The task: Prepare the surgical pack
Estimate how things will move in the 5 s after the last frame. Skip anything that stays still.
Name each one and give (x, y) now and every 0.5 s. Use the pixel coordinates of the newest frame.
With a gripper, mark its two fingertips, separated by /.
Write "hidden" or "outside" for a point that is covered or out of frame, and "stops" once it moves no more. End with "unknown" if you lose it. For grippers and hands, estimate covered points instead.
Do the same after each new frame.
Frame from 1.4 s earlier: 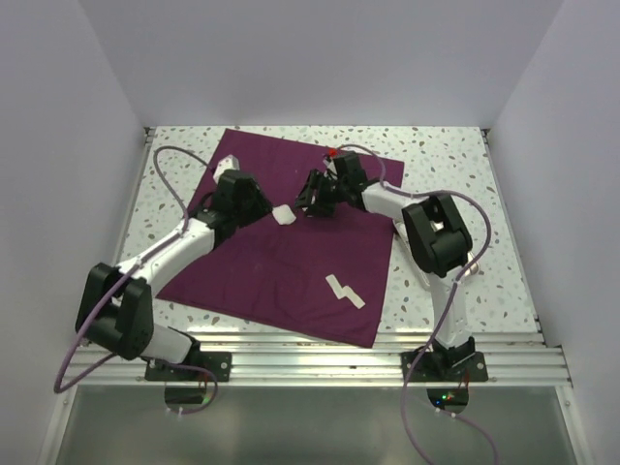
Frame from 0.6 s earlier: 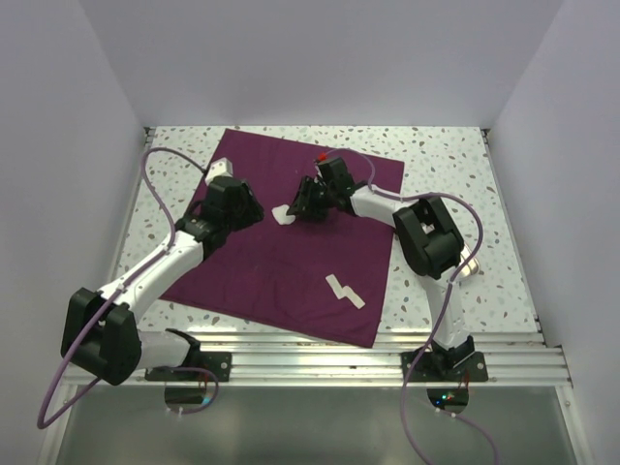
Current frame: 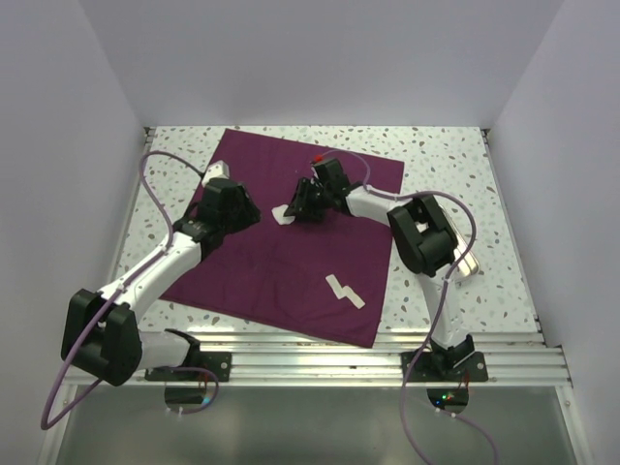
white gauze pad: (284, 215) (286, 211) (289, 207) (292, 202) (298, 195) (307, 195) (306, 200) stops
robot's right gripper: (285, 215)/(295, 219) (286, 218)/(289, 219) (282, 207)/(282, 207) (295, 201)/(295, 201) (302, 194)/(302, 194) (308, 195)/(308, 195) (308, 199)/(308, 199) (310, 208)/(311, 209) (312, 206)/(321, 209) stops

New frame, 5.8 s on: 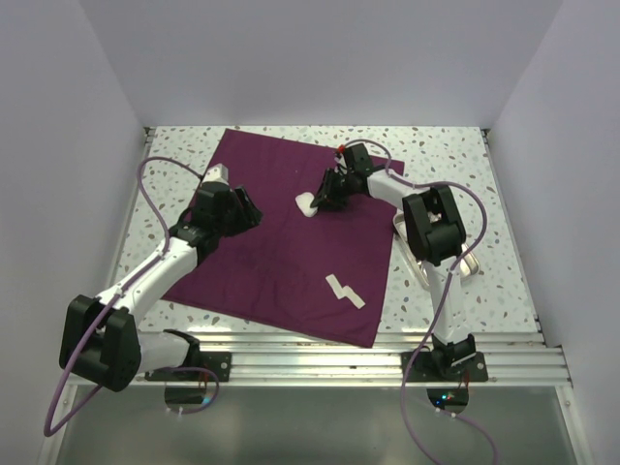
white gauze pad: (306, 202) (306, 202) (306, 202) (306, 202) (306, 202) (306, 202) (306, 202) (305, 201) (308, 199) (338, 198) (396, 210)
white gauze pad: (309, 206) (309, 206) (309, 206) (309, 206) (309, 206) (309, 206) (308, 206) (307, 204) (310, 202) (339, 201) (397, 213)
robot's left gripper: (243, 221)/(260, 214) (244, 220)/(260, 214) (244, 220)/(261, 213) (244, 220)/(261, 213) (244, 220)/(261, 213) (244, 220)/(261, 214) (244, 222)/(261, 216) (244, 222)/(261, 215) (245, 222)/(262, 216) (250, 226)/(267, 220) (264, 241)/(279, 236)
robot's right gripper: (312, 206)/(317, 209) (310, 205)/(319, 209) (314, 206)/(323, 209) (311, 204)/(321, 207) (313, 205)/(320, 208) (315, 206)/(316, 207) (315, 202)/(315, 202) (313, 201)/(314, 201) (315, 197)/(315, 198) (331, 198)/(331, 199) (414, 216)/(414, 217)

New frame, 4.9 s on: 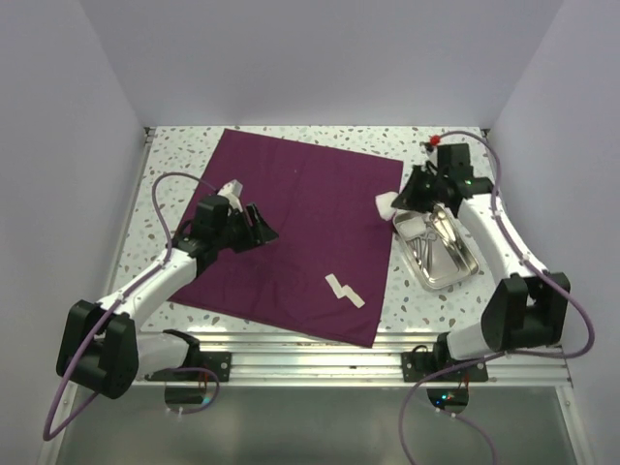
white gauze pad: (387, 204) (420, 224) (427, 232) (430, 236) (430, 236) (430, 236) (430, 236) (430, 236) (430, 236) hidden hidden
white gauze pad: (387, 207) (420, 225) (427, 233) (430, 237) (430, 237) (430, 237) (430, 237) (430, 237) (430, 237) hidden hidden
white strip packet: (354, 297) (354, 297) (354, 297) (354, 297) (354, 297) (354, 297) (354, 297) (354, 295) (355, 285) hidden hidden
robot's left gripper: (261, 240)/(276, 235) (267, 242)/(281, 238) (268, 243)/(283, 239) (269, 243)/(283, 239) (275, 250)/(292, 248) (282, 269)/(300, 268) stops
robot's right gripper: (394, 205)/(394, 205) (427, 224)/(427, 224) (434, 236)/(435, 236) (433, 238)/(442, 245) (435, 217)/(466, 231) (351, 299)/(379, 293) (352, 305)/(369, 300) (353, 300)/(360, 297) (358, 284)/(359, 284) (426, 248)/(427, 248) (425, 256)/(443, 259)

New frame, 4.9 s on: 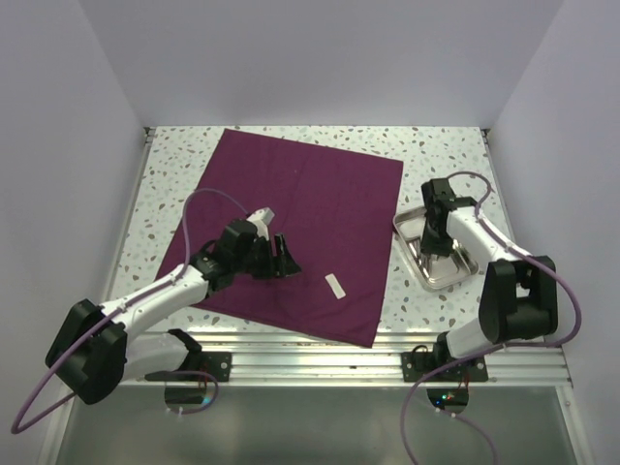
white strip packet: (335, 286) (335, 286) (335, 286) (335, 286) (335, 286) (336, 286) (339, 285) (351, 275) (395, 254) (447, 257) (447, 257)
robot's left gripper: (282, 270)/(299, 269) (297, 280)/(311, 279) (307, 285)/(321, 282) (293, 281)/(307, 277) (290, 282)/(304, 278) (290, 281)/(304, 277) (289, 281)/(304, 277) (289, 281)/(303, 277) (289, 281)/(303, 278) (293, 277)/(309, 274) (305, 272)/(320, 273)
robot's right gripper: (430, 256)/(437, 258) (401, 248)/(425, 251) (342, 274)/(360, 273) (325, 285)/(343, 279) (332, 286)/(345, 281) (331, 288)/(342, 284) (335, 286)/(340, 284) (340, 279)/(341, 278) (401, 235)/(403, 235) (417, 239)/(444, 244) (438, 215)/(464, 216)

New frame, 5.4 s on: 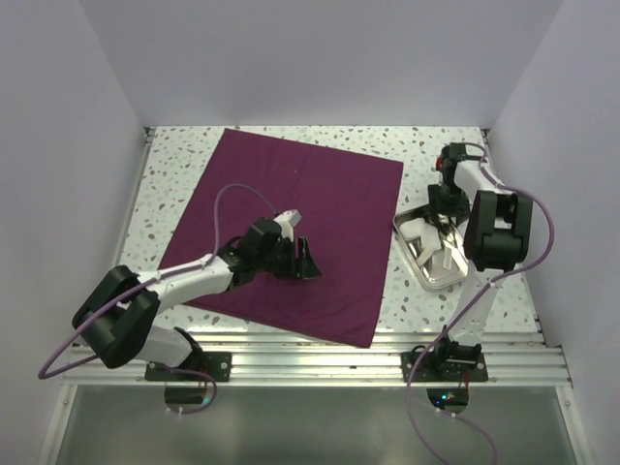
white gauze pad: (430, 236) (425, 233) (419, 222) (383, 234) (346, 246) (328, 261) (327, 264) (327, 264) (326, 262) (331, 248) (335, 230)
white gauze pad: (430, 237) (425, 234) (419, 223) (383, 235) (346, 247) (328, 262) (327, 264) (327, 264) (326, 263) (331, 249) (335, 231)
white gauze pad: (412, 229) (410, 223) (405, 212) (364, 220) (324, 229) (304, 248) (302, 251) (302, 251) (301, 250) (304, 244) (308, 239)
white strip packet: (425, 256) (414, 252) (407, 243) hidden hidden hidden hidden hidden hidden hidden hidden
white strip packet: (447, 257) (439, 255) (437, 244) hidden hidden hidden hidden hidden hidden hidden hidden
steel tray: (436, 246) (424, 235) (420, 224) (379, 225) (338, 227) (316, 242) (315, 245) (315, 245) (313, 244) (312, 237) (312, 229)
steel surgical instruments: (435, 247) (425, 239) (421, 229) (381, 230) (340, 231) (319, 243) (318, 245) (318, 245) (317, 244) (316, 237) (315, 231)
robot's left gripper: (305, 272)/(320, 273) (300, 262)/(315, 262) (287, 242)/(302, 240) (277, 241)/(293, 239) (266, 242)/(284, 238) (266, 212)/(284, 209) (270, 205)/(285, 207) (278, 206)/(291, 210) (285, 213)/(292, 216) (287, 216)/(289, 216) (270, 228)/(271, 228)
robot's right gripper: (438, 227)/(456, 226) (446, 225)/(449, 225) (446, 206)/(447, 206) (395, 180)/(396, 180) (338, 196)/(338, 196) (320, 217)/(321, 216) (321, 214)/(349, 204) (341, 238)/(372, 245) (343, 256)/(372, 272) (338, 264)/(354, 273) (347, 250)/(348, 250)

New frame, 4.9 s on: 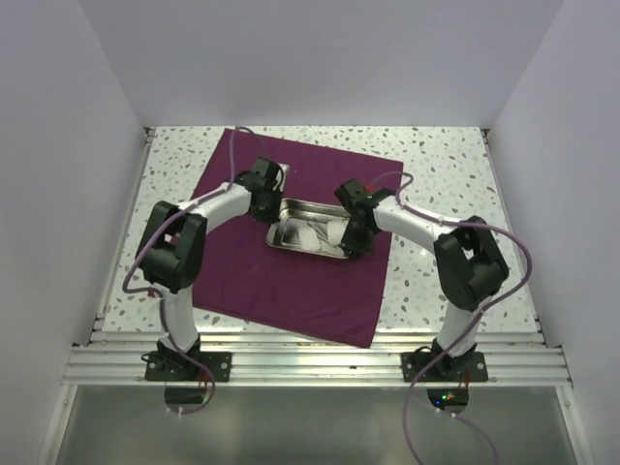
white gauze pad: (337, 232) (327, 226) (316, 221) (310, 218) (310, 218) (314, 217) (320, 221) (322, 224) (322, 224) (327, 226) (331, 229)
white gauze pad: (337, 232) (327, 227) (316, 222) (310, 219) (310, 219) (314, 218) (320, 222) (322, 225) (322, 225) (327, 227) (331, 230)
white gauze pad: (308, 238) (309, 242) (310, 246) (311, 249) (311, 249) (310, 248) (306, 250) (306, 252) (306, 252) (311, 255) (315, 258)
white strip packet: hidden hidden hidden (329, 235) (329, 235) (331, 238) (329, 244) (330, 247) (330, 247) (335, 250) (339, 253)
steel tray: (312, 229) (311, 230) (310, 232) (309, 233) (309, 233) (310, 232) (311, 235) (312, 236) (312, 236) (316, 239) (320, 242)
robot's left gripper: (276, 224)/(277, 224) (266, 247)/(267, 247) (276, 259)/(292, 253) (249, 241)/(249, 241) (241, 226)/(241, 226) (255, 203)/(255, 203) (267, 196)/(267, 196) (269, 195)/(271, 194) (243, 211)/(257, 207) (264, 238)/(275, 235) (255, 250)/(264, 247)
robot's right gripper: (348, 256)/(349, 256) (348, 237)/(349, 237) (327, 226)/(354, 219) (359, 183)/(371, 181) (356, 186)/(356, 186) (374, 193)/(374, 193) (388, 219)/(388, 219) (395, 228)/(395, 228) (354, 222)/(382, 222) (350, 230)/(372, 230) (363, 250)/(376, 250)

